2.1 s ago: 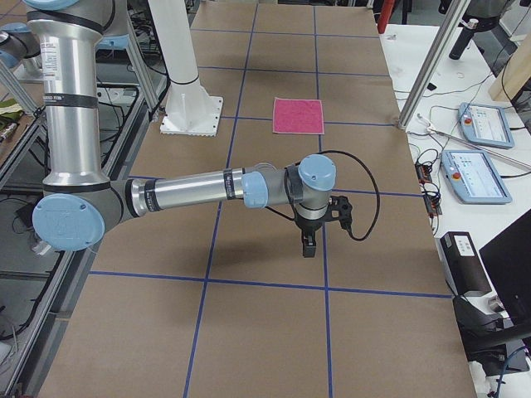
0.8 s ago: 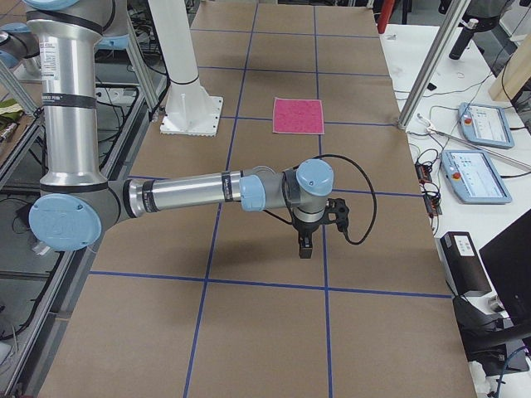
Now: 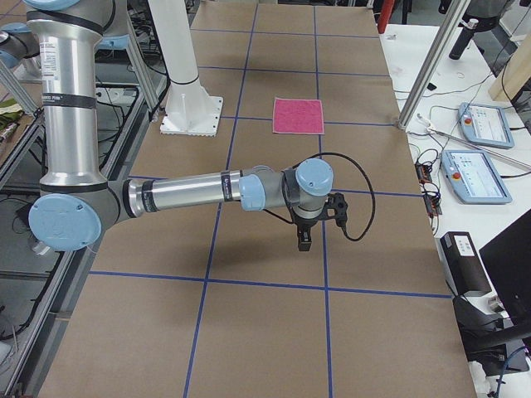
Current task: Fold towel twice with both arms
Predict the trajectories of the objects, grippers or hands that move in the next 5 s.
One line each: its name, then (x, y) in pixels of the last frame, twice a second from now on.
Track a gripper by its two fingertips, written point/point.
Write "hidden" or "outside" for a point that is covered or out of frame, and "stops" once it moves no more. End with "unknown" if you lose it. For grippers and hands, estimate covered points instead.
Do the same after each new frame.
robot's left gripper: outside/(289, 3) outside/(291, 3) (294, 9)/(296, 14) (294, 29)/(299, 34) (288, 49)/(293, 55) (286, 55)/(291, 61) stops
robot's right gripper: (299, 218)/(301, 245) (301, 208)/(301, 234) (305, 180)/(301, 202) (295, 148)/(288, 166) (281, 123)/(271, 138) (280, 119)/(270, 132) (279, 124)/(271, 134) (280, 125)/(272, 133) (280, 125)/(273, 133) (278, 127)/(275, 131) (276, 127)/(276, 127)

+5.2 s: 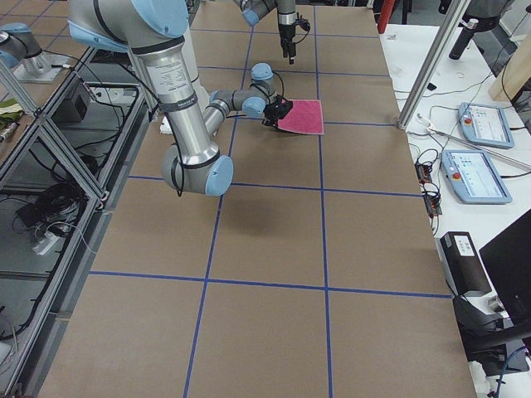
robot's left gripper: (285, 59)/(290, 65) (284, 63)/(289, 69) (281, 73)/(288, 79) (272, 85)/(279, 92) (268, 94)/(274, 99) (267, 97)/(272, 101) (267, 99)/(271, 103) (269, 101)/(270, 102) (269, 100)/(269, 100) (279, 97)/(279, 97) (297, 96)/(297, 96)
robot's right gripper: (276, 127)/(276, 127) (273, 126)/(273, 126) (267, 126)/(267, 126) (266, 126)/(266, 126) (266, 125)/(266, 125) (266, 125)/(266, 125) (266, 126)/(266, 126) (266, 126)/(266, 126) (269, 125)/(269, 125) (280, 125)/(280, 125) (295, 122)/(295, 122)

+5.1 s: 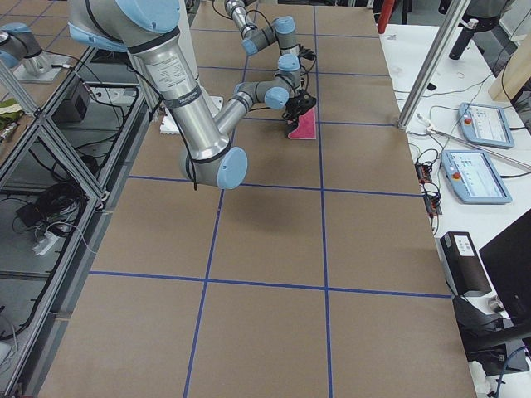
robot's left gripper: (298, 96)/(298, 97) (303, 97)/(304, 97) (306, 99)/(306, 99) (308, 101)/(308, 101) (309, 100)/(310, 100) (308, 94)/(316, 99) (307, 89)/(317, 94) stops
robot's right gripper: (297, 122)/(296, 122) (305, 123)/(304, 123) (310, 126)/(310, 126) (313, 124)/(313, 125) (315, 126)/(315, 126) (326, 122)/(317, 130) (323, 120)/(309, 132) (309, 126)/(295, 137) (303, 132)/(294, 138) (302, 133)/(295, 138) (298, 136)/(298, 136)

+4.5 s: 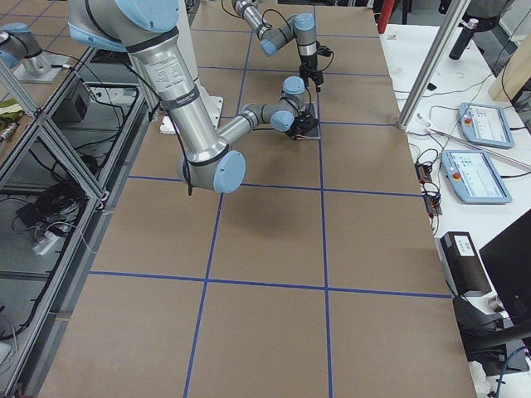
pink and grey towel: (306, 120) (304, 120) (300, 120) (291, 117) (282, 115) (278, 112) stops
robot's left gripper: (307, 88)/(317, 93) (307, 88)/(317, 93) (307, 88)/(317, 93) (307, 87)/(317, 92) (305, 84)/(316, 89) (304, 83)/(314, 88) (303, 84)/(314, 88) (300, 83)/(311, 87) (282, 85)/(293, 88) (260, 92)/(270, 95) (248, 98)/(257, 102)
robot's right gripper: (302, 133)/(295, 138) (298, 136)/(298, 136) (290, 131)/(290, 131) (271, 122)/(270, 123) (261, 112)/(260, 112) (258, 105)/(257, 105) (257, 102)/(257, 102) (263, 100)/(254, 104) (284, 101)/(267, 109) (298, 114)/(282, 124) (300, 117)/(284, 128)

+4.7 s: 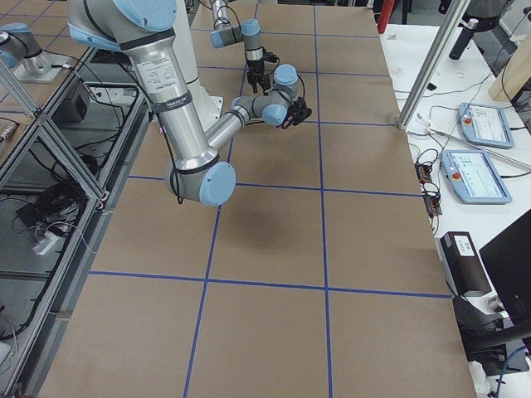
pink and grey towel: (275, 110) (275, 110) (275, 110) (275, 110) (275, 110) (277, 110) (279, 109) (285, 109) (291, 109) (299, 109) (304, 110)
robot's left gripper: (256, 94)/(265, 98) (247, 100)/(255, 103) (247, 102)/(254, 105) (249, 103)/(254, 106) (252, 104)/(252, 104) (256, 98)/(257, 98) (261, 97)/(261, 97) (275, 92)/(275, 92) (284, 96)/(284, 96) (299, 99)/(300, 99) (307, 103)/(308, 103)

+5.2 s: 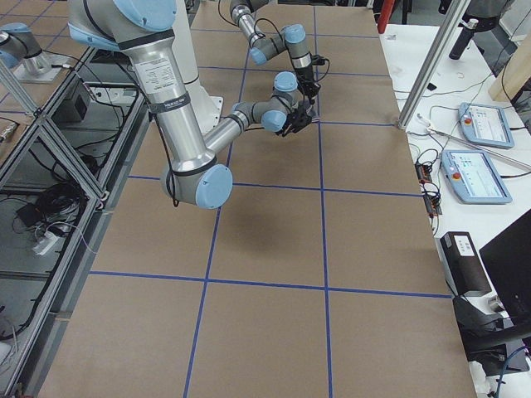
robot's left gripper: (312, 104)/(312, 104) (319, 107)/(319, 107) (323, 111)/(323, 111) (322, 109)/(333, 110) (311, 94)/(325, 94) (306, 83)/(320, 84) stops
robot's right gripper: (299, 124)/(283, 135) (299, 124)/(283, 134) (299, 124)/(283, 135) (299, 125)/(283, 136) (304, 118)/(289, 129) (312, 111)/(297, 122) (312, 111)/(300, 121) (312, 114)/(302, 123) (314, 116)/(305, 124) (312, 118)/(308, 121) (307, 114)/(307, 114)

